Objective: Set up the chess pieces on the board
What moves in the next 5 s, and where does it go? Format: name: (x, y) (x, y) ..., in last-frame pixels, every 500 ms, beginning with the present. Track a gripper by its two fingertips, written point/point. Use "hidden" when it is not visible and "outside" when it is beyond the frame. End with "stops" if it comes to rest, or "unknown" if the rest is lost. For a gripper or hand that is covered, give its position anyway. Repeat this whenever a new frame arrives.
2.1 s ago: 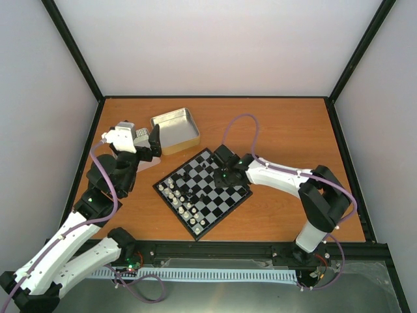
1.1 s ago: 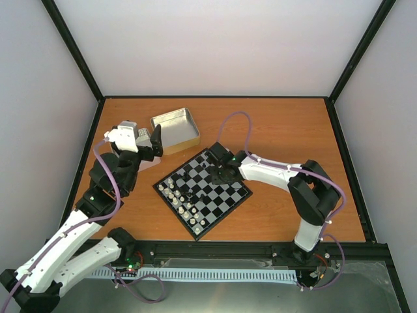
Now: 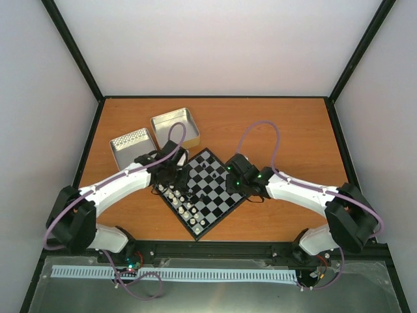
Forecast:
black rook: (190, 191) (190, 191) (190, 191) (189, 178) hidden hidden hidden hidden (205, 155) stops
robot's left gripper: (180, 179)/(185, 179) (181, 186)/(186, 185) (182, 188)/(185, 187) (186, 174)/(187, 174) (197, 150)/(199, 150) (204, 147)/(205, 147) (202, 153)/(204, 153) (200, 152)/(203, 152) (197, 150)/(204, 150) (180, 154)/(188, 153) (173, 169)/(178, 169)
robot's right gripper: (229, 182)/(235, 182) (233, 182)/(238, 183) (233, 183)/(239, 183) (236, 179)/(242, 180) (248, 176)/(254, 177) (253, 178)/(259, 180) (252, 179)/(258, 180) (252, 179)/(259, 181) (252, 179)/(258, 181) (248, 184)/(254, 185) (246, 183)/(252, 184)

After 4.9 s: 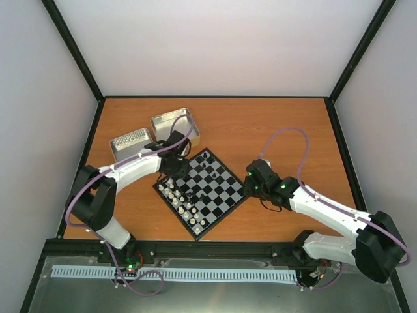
black pawn: hidden hidden hidden (187, 170) hidden hidden hidden hidden (225, 186) (225, 186) hidden
robot's left gripper: (173, 170)/(178, 169) (174, 171)/(178, 171) (174, 174)/(176, 173) (178, 165)/(179, 165) (214, 165)/(215, 165) (227, 179)/(228, 179) (222, 182)/(223, 182) (221, 181)/(224, 182) (222, 172)/(228, 174) (179, 139)/(194, 138) (135, 134)/(157, 131)
robot's right gripper: (246, 183)/(252, 184) (246, 183)/(252, 184) (245, 183)/(251, 184) (246, 181)/(252, 182) (261, 175)/(268, 178) (273, 176)/(280, 180) (272, 177)/(280, 182) (272, 178)/(279, 182) (270, 177)/(278, 182) (253, 177)/(262, 180) (204, 175)/(212, 175)

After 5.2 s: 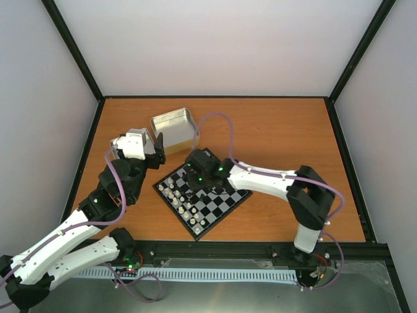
robot's left gripper: (132, 135)/(155, 131) (129, 135)/(152, 130) (129, 135)/(152, 130) (129, 135)/(153, 130) (130, 135)/(154, 130) (133, 135)/(157, 130) (135, 135)/(159, 131) (135, 135)/(159, 131) (138, 135)/(162, 131) (168, 147)/(185, 146) (171, 167)/(182, 165)
robot's right gripper: (190, 180)/(197, 179) (189, 191)/(195, 189) (192, 191)/(195, 190) (194, 191)/(195, 191) (205, 178)/(206, 178) (237, 189)/(238, 189) (232, 189)/(233, 190) (231, 188)/(232, 189) (228, 186)/(234, 186) (235, 180)/(241, 181) (237, 181)/(243, 182)

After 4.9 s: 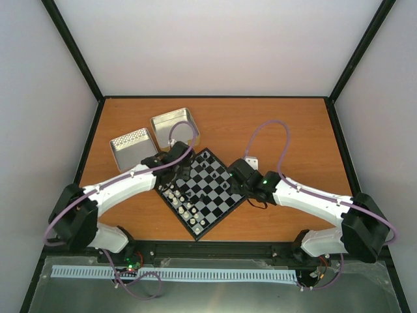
black rook: hidden hidden hidden hidden hidden (198, 170) (204, 170) (209, 170) (219, 169) (233, 171) hidden
robot's left gripper: (171, 165)/(182, 163) (176, 170)/(184, 168) (176, 171)/(182, 170) (176, 175)/(182, 174) (178, 176)/(182, 175) (193, 164)/(196, 164) (209, 169)/(211, 170) (210, 169)/(211, 171) (205, 162)/(213, 168) (181, 146)/(197, 148) (174, 139)/(192, 141)
robot's right gripper: (236, 180)/(243, 181) (238, 180)/(244, 181) (238, 180)/(245, 181) (238, 180)/(245, 181) (238, 180)/(245, 181) (222, 168)/(231, 170) (211, 158)/(218, 158) (209, 166)/(213, 167) (215, 166)/(215, 166) (241, 178)/(243, 178) (240, 192)/(241, 192)

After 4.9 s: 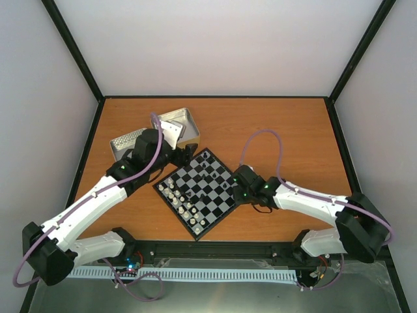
tall black chess piece: (203, 176) (203, 176) (203, 176) (203, 176) hidden hidden hidden hidden hidden hidden (207, 162)
robot's left gripper: (174, 139)/(192, 141) (175, 140)/(193, 141) (176, 140)/(193, 142) (176, 140)/(194, 142) (183, 157)/(197, 158) (193, 176)/(203, 178) (196, 174)/(205, 175) (196, 175)/(203, 176) (196, 174)/(201, 175) (197, 174)/(201, 174) (197, 168)/(201, 168)
robot's right gripper: (239, 192)/(241, 192) (242, 188)/(244, 188) (241, 186)/(244, 186) (239, 185)/(245, 185) (240, 179)/(247, 179) (241, 177)/(248, 177) (243, 178)/(250, 178) (243, 179)/(250, 179) (242, 179)/(249, 179) (242, 178)/(249, 179) (229, 178)/(237, 178)

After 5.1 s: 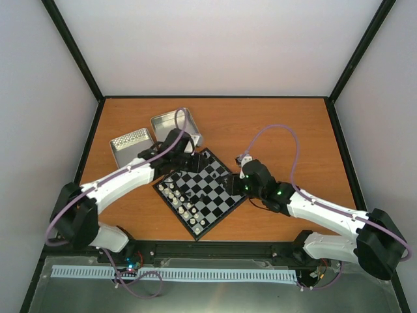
tall black chess piece: (207, 162) (212, 148) (209, 146) (208, 147) (207, 149) (212, 156) (227, 166) (229, 179) stops
robot's left gripper: (201, 163)/(204, 162) (209, 147)/(210, 144) (206, 145)/(206, 142) (206, 145)/(206, 141) (206, 145)/(205, 141) (190, 148)/(194, 134) (151, 142)/(169, 134) (148, 145)/(169, 138) stops
robot's right gripper: (222, 177)/(231, 177) (213, 162)/(222, 159) (211, 156)/(218, 154) (208, 153)/(212, 151) (206, 151)/(208, 150) (209, 154)/(210, 154) (228, 168)/(229, 168) (235, 181)/(236, 180) stops

